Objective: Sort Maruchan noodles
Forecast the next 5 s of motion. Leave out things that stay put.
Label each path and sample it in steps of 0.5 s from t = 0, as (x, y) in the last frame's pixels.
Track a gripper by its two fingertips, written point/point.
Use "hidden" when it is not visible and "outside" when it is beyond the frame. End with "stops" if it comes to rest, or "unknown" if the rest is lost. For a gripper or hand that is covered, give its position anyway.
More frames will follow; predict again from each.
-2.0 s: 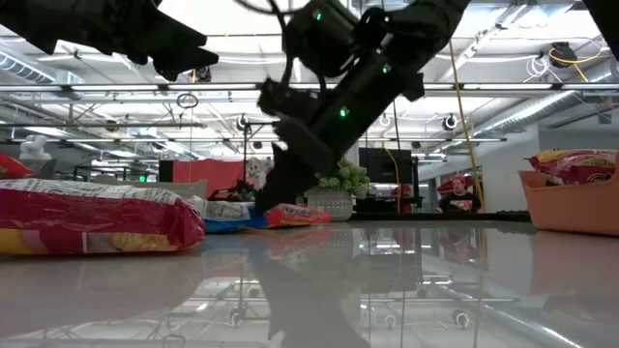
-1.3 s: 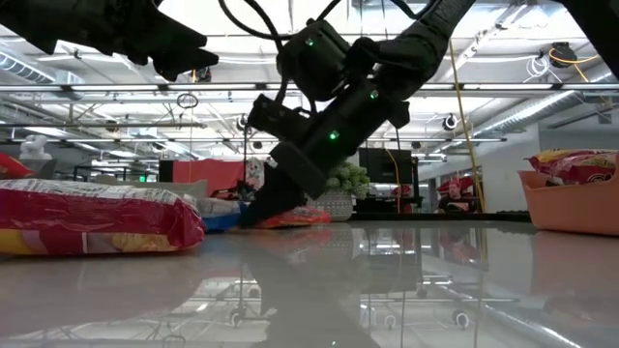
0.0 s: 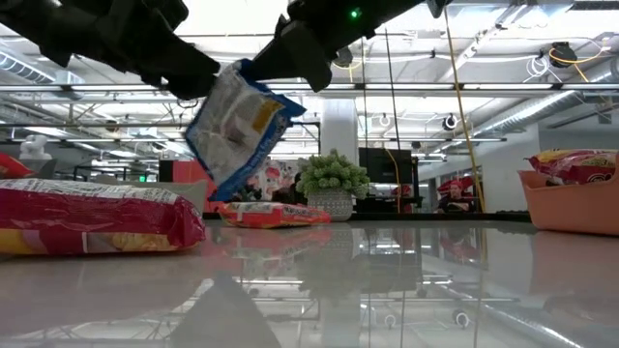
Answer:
blue ramen packet: (240, 130) (236, 128) (233, 126) (226, 116) (196, 125) (160, 140) (155, 154) (157, 167) (159, 179) stops
robot's left gripper: (234, 89)/(218, 69) (242, 115)/(210, 95) (240, 101)/(228, 95) (237, 102)/(230, 101) (196, 86)/(199, 92) (168, 125)/(172, 133) (158, 163)/(159, 173) (163, 166)/(166, 179) (164, 180)/(171, 195) (157, 183)/(168, 194) (153, 168)/(164, 177)
robot's right gripper: (247, 77)/(247, 77) (244, 73)/(244, 73) (243, 71)/(243, 71) (280, 43)/(282, 41) (344, 1)/(346, 1) outside outside (348, 3)/(349, 3) (348, 9)/(350, 9) (345, 6)/(345, 7) (341, 2)/(341, 3)

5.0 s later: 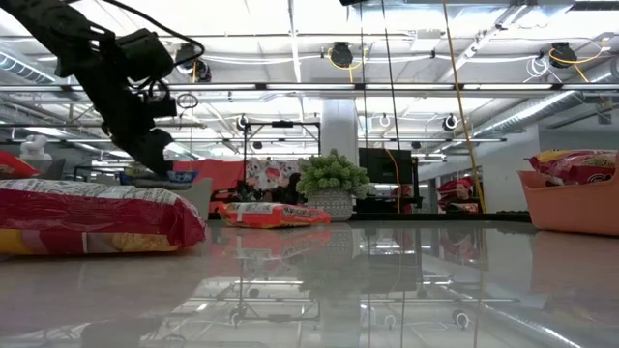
orange Maruchan ramen packet: (274, 215) (274, 215) (274, 215) (273, 215) (270, 215) (266, 215) (262, 215) (260, 215) (259, 208) (260, 176) (275, 111)
robot's left gripper: (153, 168)/(164, 177) (169, 149)/(180, 147) (174, 140)/(183, 133) (182, 131)/(187, 121) (182, 126)/(181, 112) (175, 124)/(172, 106) (175, 121)/(168, 104) (182, 112)/(174, 96) (185, 108)/(177, 92) (187, 110)/(186, 100) (202, 84)/(199, 68)
robot's right gripper: (341, 2)/(341, 3) (331, 38)/(333, 39) (309, 133)/(311, 132) (317, 198)/(322, 193) (315, 220)/(319, 215) (305, 210)/(306, 209) (309, 198)/(309, 198) (311, 222)/(315, 219) (303, 212)/(304, 211) (294, 143)/(294, 143) (292, 56)/(292, 56)

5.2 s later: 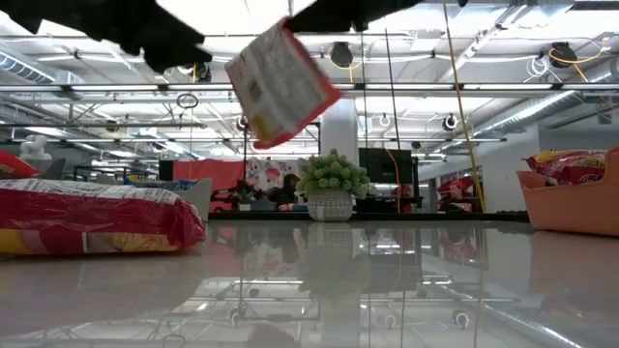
orange Maruchan ramen packet: (280, 85) (279, 74) (278, 63) (275, 56) (277, 52) (195, 126) (108, 176) (92, 184) (88, 184) (107, 178) (131, 169)
robot's left gripper: (212, 61)/(204, 44) (243, 30)/(230, 7) (267, 43)/(246, 17) (264, 35)/(251, 20) (258, 38)/(250, 31) (221, 2)/outside (188, 25)/(179, 18) (186, 52)/(179, 49) (169, 93)/(160, 93) (167, 95)/(159, 95) (179, 79)/(173, 78)
robot's right gripper: (285, 28)/(285, 28) outside outside outside outside outside (304, 4)/(304, 7) (218, 101)/(221, 102) (162, 180)/(165, 177) (157, 188)/(158, 187) (184, 153)/(184, 153)

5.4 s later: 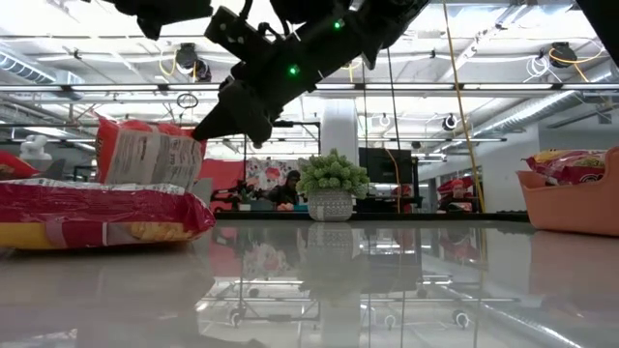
orange Maruchan ramen packet: (151, 161) (158, 165) (179, 166) (227, 127) (256, 84) (274, 44) (270, 17) (291, 13) (315, 14) (314, 13) (307, 12)
robot's left gripper: (213, 11)/(211, 1) (235, 58)/(236, 52) (224, 81)/(223, 79) (221, 78)/(218, 73) (228, 45)/(216, 32) outside outside outside (265, 21)/(260, 4) (293, 22)/(292, 0) (293, 11)/outside
robot's right gripper: (199, 133)/(199, 133) (204, 135)/(204, 135) (214, 128)/(214, 128) (239, 60)/(239, 60) (263, 9)/(263, 9) outside outside outside outside outside outside

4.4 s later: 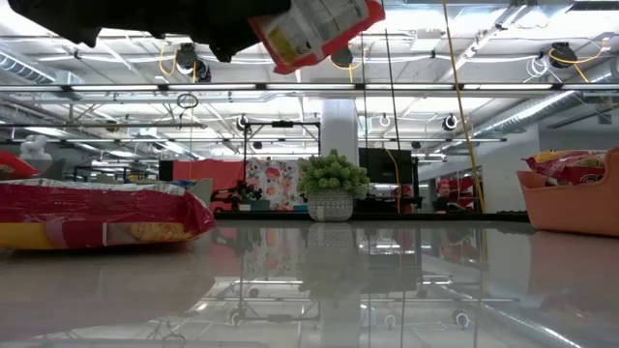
orange Maruchan ramen packet: (315, 14) (308, 12) (301, 10) (238, 13) (138, 19) (39, 24) hidden hidden (2, 121) (5, 125) (7, 129)
robot's left gripper: (290, 23)/(288, 1) (293, 17)/outside (292, 6)/outside outside outside (30, 1)/outside outside outside outside outside outside

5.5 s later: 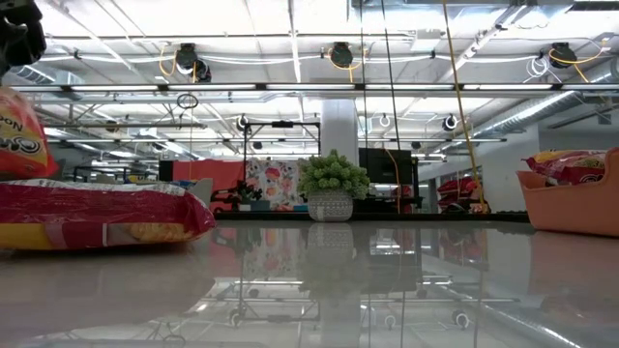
orange Maruchan ramen packet: (10, 133) (14, 151) (15, 159) stops
dark red and yellow ramen packet: (101, 215) (101, 215) (101, 215) (101, 215) (101, 215) (101, 215) (101, 215) (101, 215) (99, 216) (86, 220) (75, 220)
robot's left gripper: outside outside (30, 12)/outside outside outside outside outside outside stops
robot's right gripper: outside outside outside outside outside outside outside/(229, 10) (198, 93)/(211, 108) (187, 154)/(206, 168) (186, 242)/(206, 250) (182, 239)/(192, 241)

